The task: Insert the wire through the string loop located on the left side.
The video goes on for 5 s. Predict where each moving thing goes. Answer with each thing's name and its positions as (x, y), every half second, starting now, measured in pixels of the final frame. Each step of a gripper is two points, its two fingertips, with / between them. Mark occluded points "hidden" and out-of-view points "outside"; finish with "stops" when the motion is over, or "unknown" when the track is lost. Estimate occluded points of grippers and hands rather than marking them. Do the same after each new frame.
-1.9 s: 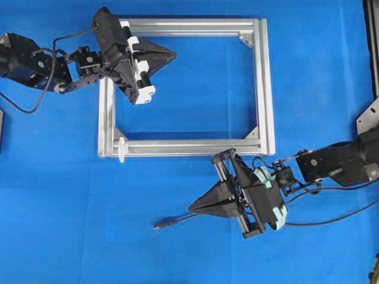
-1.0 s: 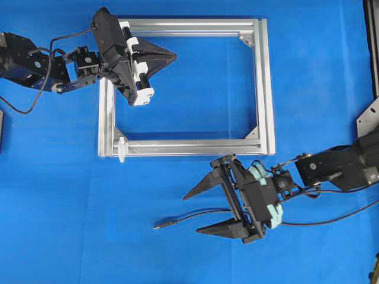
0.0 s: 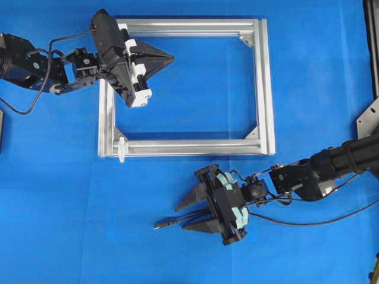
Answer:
black wire with plug: (266, 219) (266, 215) (266, 211) (266, 210) (266, 210) (264, 198) (261, 186) (258, 174) (256, 170) (253, 168) (248, 170)
robot's right gripper: (184, 228)/(179, 212) (184, 220)/(184, 219) (186, 218)/(186, 218) (186, 218)/(186, 217) (186, 218)/(186, 217) (186, 218)/(186, 217) (185, 212)/(185, 212) (177, 158)/(177, 158) (177, 145)/(177, 145) (163, 146)/(163, 145) (157, 147)/(157, 146)

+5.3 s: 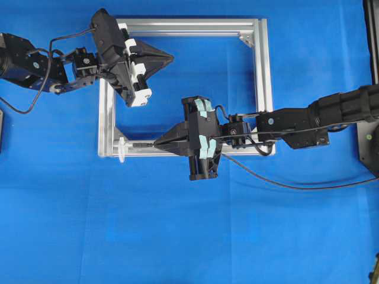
black wire with plug: (248, 170) (248, 170) (248, 170) (247, 171) (240, 172) (234, 173) stops
robot's left gripper: (173, 57)/(174, 59) (173, 57)/(174, 59) (173, 57)/(174, 59) (173, 56)/(174, 58) (172, 55)/(173, 57) (172, 54)/(173, 57) (168, 56)/(169, 58) (124, 64)/(125, 66) (90, 62)/(90, 65) (94, 114)/(94, 117) (90, 143)/(89, 146)
robot's right gripper: (157, 147)/(157, 146) (157, 147)/(157, 146) (157, 147)/(157, 146) (157, 147)/(157, 146) (143, 149)/(143, 149) (125, 149)/(125, 148) stops

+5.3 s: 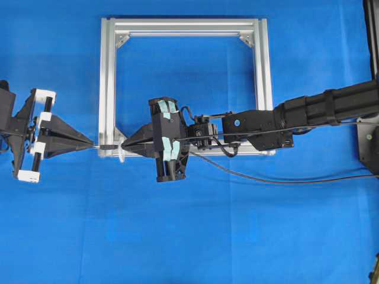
black wire with plug: (233, 173) (233, 173) (233, 173) (233, 173) (233, 173) (233, 173) (233, 173) (229, 175) (221, 178) (216, 180) (218, 178)
robot's left gripper: (90, 142)/(89, 146) (94, 124)/(86, 166) (112, 131)/(107, 170) (115, 132)/(111, 171) (116, 132)/(111, 171) (115, 146)/(114, 151) (115, 145)/(114, 151) (115, 145)/(114, 150) (101, 143)/(100, 149) (68, 141)/(67, 146) (63, 141)/(62, 147)
robot's right gripper: (124, 148)/(124, 147) (124, 148)/(124, 147) (124, 148)/(124, 147) (123, 147)/(123, 147) (124, 148)/(124, 147) (124, 147)/(124, 146) (125, 146)/(125, 146) (126, 166)/(126, 128) stops

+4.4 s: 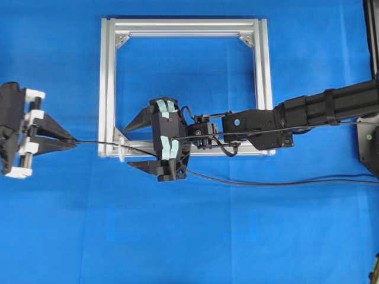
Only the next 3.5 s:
robot's left gripper: (74, 141)/(73, 146) (63, 141)/(62, 146) (63, 141)/(62, 147) (65, 126)/(60, 162) (63, 122)/(56, 159) (52, 112)/(42, 153) (53, 109)/(43, 150) (53, 108)/(43, 150)
robot's right gripper: (126, 165)/(126, 127) (126, 165)/(126, 128) (126, 165)/(126, 128) (126, 165)/(126, 127) (124, 161)/(124, 121) (121, 149)/(123, 105) stops

